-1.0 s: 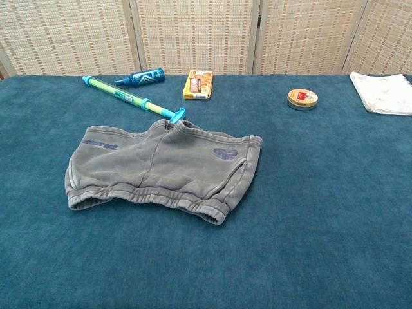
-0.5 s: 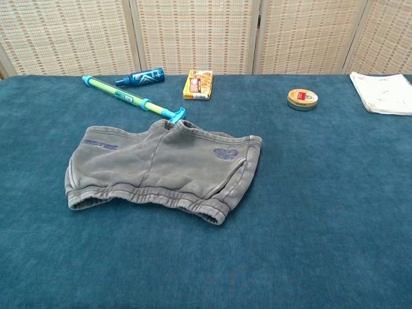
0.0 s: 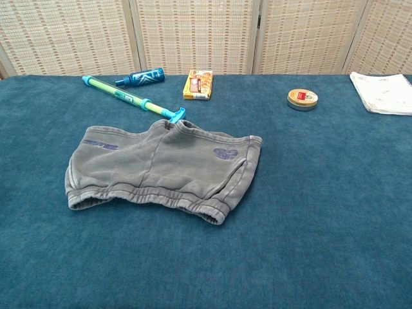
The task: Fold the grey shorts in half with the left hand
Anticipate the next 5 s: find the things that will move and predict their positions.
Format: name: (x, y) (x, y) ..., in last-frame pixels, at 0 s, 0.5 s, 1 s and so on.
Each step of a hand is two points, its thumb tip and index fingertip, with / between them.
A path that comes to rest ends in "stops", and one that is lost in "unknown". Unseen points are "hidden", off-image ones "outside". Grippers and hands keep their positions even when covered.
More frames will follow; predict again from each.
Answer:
grey shorts: (166, 169) (166, 169) (166, 169) (166, 169) (168, 168) (169, 168) (172, 166) (181, 164) (198, 166) (205, 169) (205, 167)
left robot hand: outside (35, 151)/(60, 118) (55, 167)/(81, 138) (70, 173)/(94, 145) (77, 166)/(98, 145) (87, 163)/(96, 151) (103, 153)/(109, 144) (139, 140)/(147, 132) (194, 148)/(205, 140) (227, 162)/(247, 141) (209, 165)/(247, 104)

